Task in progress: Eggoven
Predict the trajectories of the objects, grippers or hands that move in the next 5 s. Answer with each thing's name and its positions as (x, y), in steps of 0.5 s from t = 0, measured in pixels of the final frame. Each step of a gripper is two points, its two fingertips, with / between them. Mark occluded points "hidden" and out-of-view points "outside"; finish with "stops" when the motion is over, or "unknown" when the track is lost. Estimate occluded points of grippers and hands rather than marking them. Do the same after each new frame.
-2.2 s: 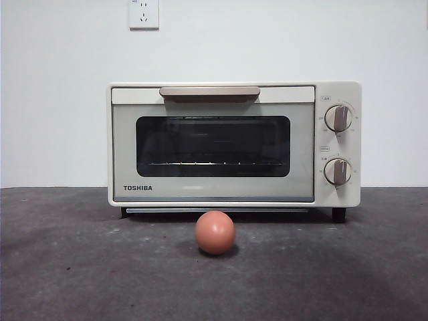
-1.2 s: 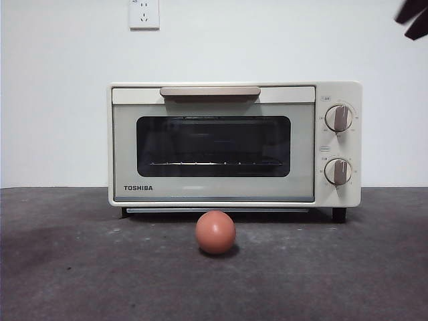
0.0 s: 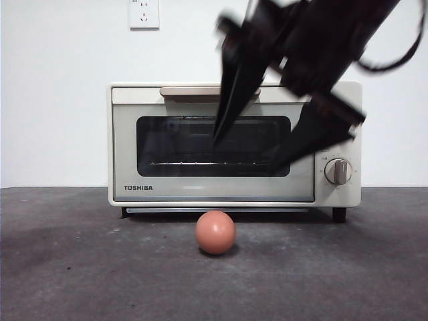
brown egg: (215, 233) (215, 233) (216, 233) (223, 220) (258, 110) (298, 3) hidden hidden hidden hidden hidden
oven door with glass window: (213, 144) (213, 144) (213, 144) (213, 144) (213, 144) (213, 144) (213, 144) (213, 144) (213, 148) (211, 174) (210, 213)
left gripper: outside outside outside outside (50, 13)/(48, 19) (139, 33)/(136, 39) (180, 65)/(177, 70) (199, 84)/(195, 89) (216, 97)/(212, 102) (222, 81)/(218, 87) (208, 20)/(203, 26)
right gripper: (215, 147)/(270, 173) (183, 232)/(241, 243) (188, 241)/(236, 247) (197, 230)/(237, 234) (228, 116)/(268, 128) (263, 5)/(303, 29) outside outside outside outside outside

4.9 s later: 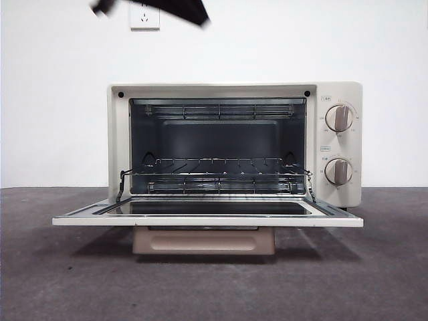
brown egg: hidden (292, 17) (253, 89) (244, 140) (249, 157) (250, 157) (250, 157) (250, 157) (250, 157) (254, 147) (250, 148)
oven door with glass window: (210, 213) (210, 214) (210, 214) (210, 214) (210, 214) (210, 214) (210, 214) (210, 214) (210, 214) (215, 184) (215, 149)
left gripper: (208, 20)/(203, 26) outside (35, 0)/(31, 4) (16, 0)/(12, 1) (16, 0)/(12, 3) (20, 1)/(16, 5) (43, 33)/(38, 41) (83, 157)/(79, 163) (94, 219)/(90, 225) (105, 203)/(102, 209) (124, 150)/(123, 156)
right gripper: outside (263, 17)/(298, 40) (230, 92)/(264, 105) (224, 144)/(255, 151) (229, 162)/(261, 167) (227, 154)/(265, 159) (230, 104)/(271, 114) outside outside outside outside

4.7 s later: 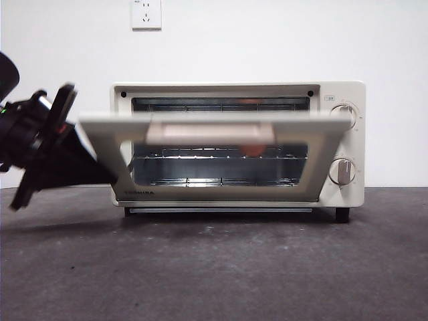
oven door with glass window: (216, 157) (215, 144) stops
left gripper: (118, 177)/(115, 183) (128, 133)/(127, 138) (114, 83)/(112, 88) (76, 39)/(73, 45) (48, 25)/(45, 32) (43, 25)/(39, 33) (43, 25)/(39, 33) outside outside outside outside
right gripper: outside outside outside (332, 0)/(360, 15) (327, 16)/(339, 25) (325, 20)/(329, 28) stops

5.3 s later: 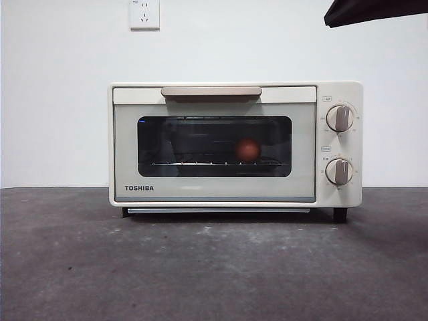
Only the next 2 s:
right gripper: (324, 19)/(328, 27) (327, 19)/(331, 27) (407, 0)/(411, 1) outside outside

